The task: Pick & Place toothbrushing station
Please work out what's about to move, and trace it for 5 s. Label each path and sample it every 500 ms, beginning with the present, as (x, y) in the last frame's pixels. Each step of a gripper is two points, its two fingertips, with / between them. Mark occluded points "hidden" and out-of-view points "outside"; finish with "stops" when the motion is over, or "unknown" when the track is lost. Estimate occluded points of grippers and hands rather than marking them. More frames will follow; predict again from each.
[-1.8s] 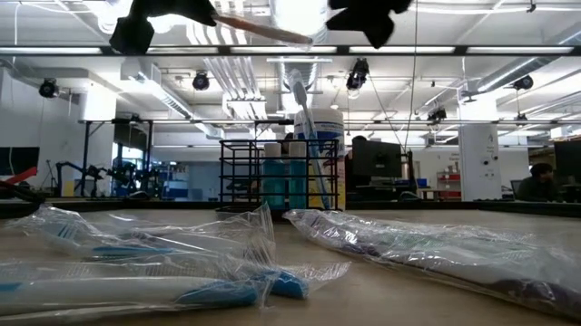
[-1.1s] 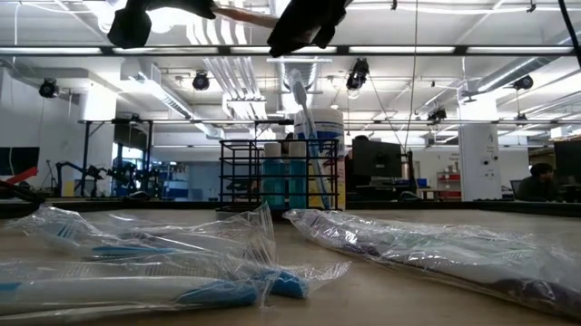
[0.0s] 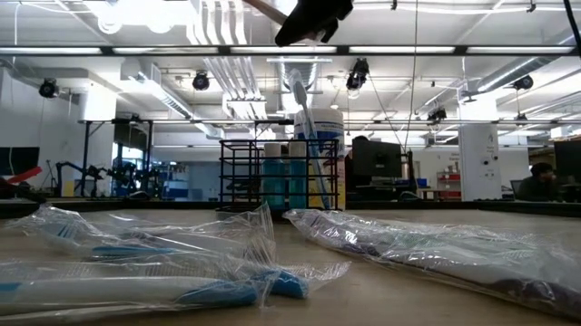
orange and white toothbrush: (268, 11) hidden hidden hidden hidden hidden hidden hidden hidden (135, 32) (136, 47)
robot's left gripper: outside outside outside outside outside outside outside outside outside (122, 5)/(121, 4) (122, 19)/(121, 18)
robot's right gripper: (277, 40)/(277, 41) outside outside outside outside outside outside outside outside outside (463, 19)/(463, 19)

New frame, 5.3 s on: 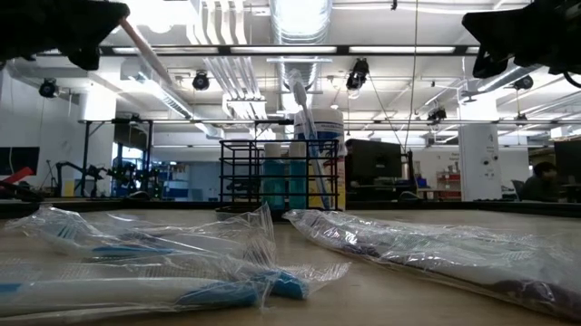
orange and white toothbrush: (138, 40) (174, 59) (211, 76) (235, 96) (246, 135) (246, 144) stops
robot's left gripper: (126, 9)/(125, 7) (160, 4)/(159, 3) (213, 40)/(212, 39) (243, 64)/(243, 63) (256, 105)/(256, 105) (259, 122)/(259, 122) (256, 102)/(255, 98) (210, 63)/(205, 54) (160, 71)/(159, 71) (153, 86)/(152, 85) (150, 91)/(149, 91)
robot's right gripper: (463, 19)/(463, 19) (463, 16)/(463, 16) (463, 16)/(463, 16) (462, 18)/(462, 18) (462, 19)/(461, 19) (462, 19)/(462, 19) (462, 19)/(461, 19) (462, 19)/(461, 19) (459, 30)/(458, 30) (421, 43)/(421, 43) (373, 108)/(373, 108)

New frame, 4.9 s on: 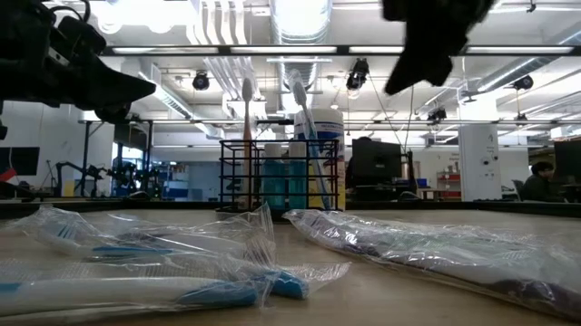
wrapped green toothbrush: (425, 237) (425, 237) (425, 237) (425, 237) (428, 237) (432, 236) (437, 235) (440, 234) (443, 233) (439, 164) (435, 50)
robot's left gripper: (151, 92)/(150, 91) (147, 93)/(147, 92) (142, 100)/(142, 100) (139, 104)/(139, 104) stops
robot's right gripper: (386, 93)/(386, 93) (371, 193)/(371, 196) (356, 164)/(367, 178) (362, 183)/(382, 196) (376, 246)/(390, 245) (385, 207)/(388, 208) (369, 196)/(374, 199) (384, 228)/(391, 229) (410, 246)/(410, 245) (360, 105)/(360, 105) outside

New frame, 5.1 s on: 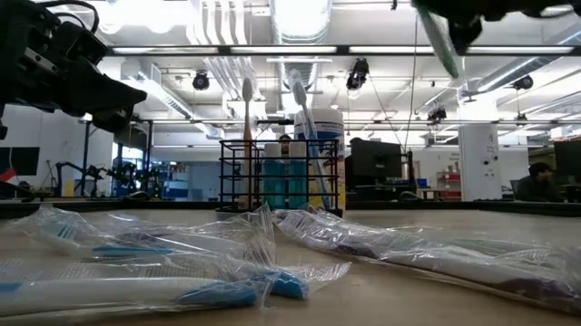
wrapped green toothbrush: (434, 27) (460, 51) (453, 30) (396, 16) (319, 24) (307, 68) (313, 103) (309, 132) (308, 137) stops
robot's left gripper: (139, 99)/(139, 98) (147, 88)/(146, 87) (149, 83)/(148, 82) (151, 86)/(150, 85) (151, 87)/(150, 86) (151, 89)/(150, 88) (150, 90)/(150, 90) stops
robot's right gripper: outside (451, 20)/(451, 20) outside outside outside (299, 46)/(299, 46) (306, 78)/(306, 78) (301, 111)/(301, 111) (299, 115)/(300, 116) (299, 103)/(302, 108) (302, 82)/(305, 91)

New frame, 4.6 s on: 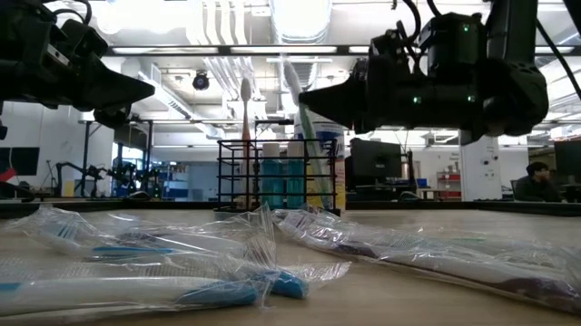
wrapped green toothbrush: (461, 246) (461, 246) (461, 246) (461, 246) (461, 246) (461, 246) (461, 246) (465, 244) (460, 238) (408, 130) (379, 65)
robot's left gripper: (150, 94)/(149, 93) (150, 94)/(149, 93) (150, 94)/(149, 93) (150, 93)/(149, 92) (148, 91)/(148, 90) (148, 91)/(148, 90) (147, 92)/(146, 91) (146, 91)/(146, 91) (146, 91)/(146, 91) (147, 89)/(146, 88) (147, 80)/(146, 79)
robot's right gripper: (300, 97)/(303, 104) (307, 60)/(309, 70) (365, 3)/(362, 13) (430, 3)/(430, 3) (459, 80)/(459, 80) (435, 125)/(434, 128) (409, 191)/(396, 203) (427, 249)/(415, 251) (453, 264)/(451, 264) (375, 122)/(375, 123) (350, 44)/(350, 45)

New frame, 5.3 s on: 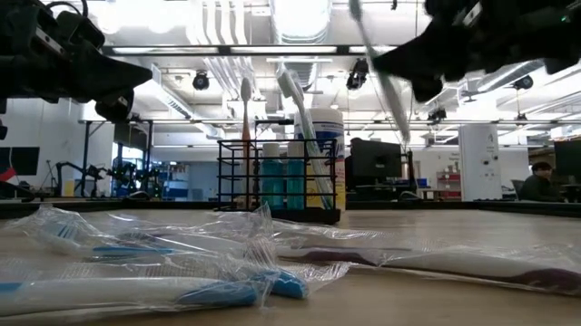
wrapped green toothbrush: (381, 71) (431, 56) (430, 45) (385, 31) (326, 25) (276, 19) (264, 16) (251, 14) (215, 17) (143, 29) (133, 41)
robot's left gripper: (147, 79)/(146, 78) (148, 76)/(147, 75) (147, 64)/(146, 63) (194, 8)/outside outside outside outside outside outside outside (132, 27)/(130, 25)
robot's right gripper: (372, 61)/(372, 62) (426, 45)/(426, 45) (434, 51)/(433, 52) outside outside outside outside outside outside outside (469, 15)/(468, 16)

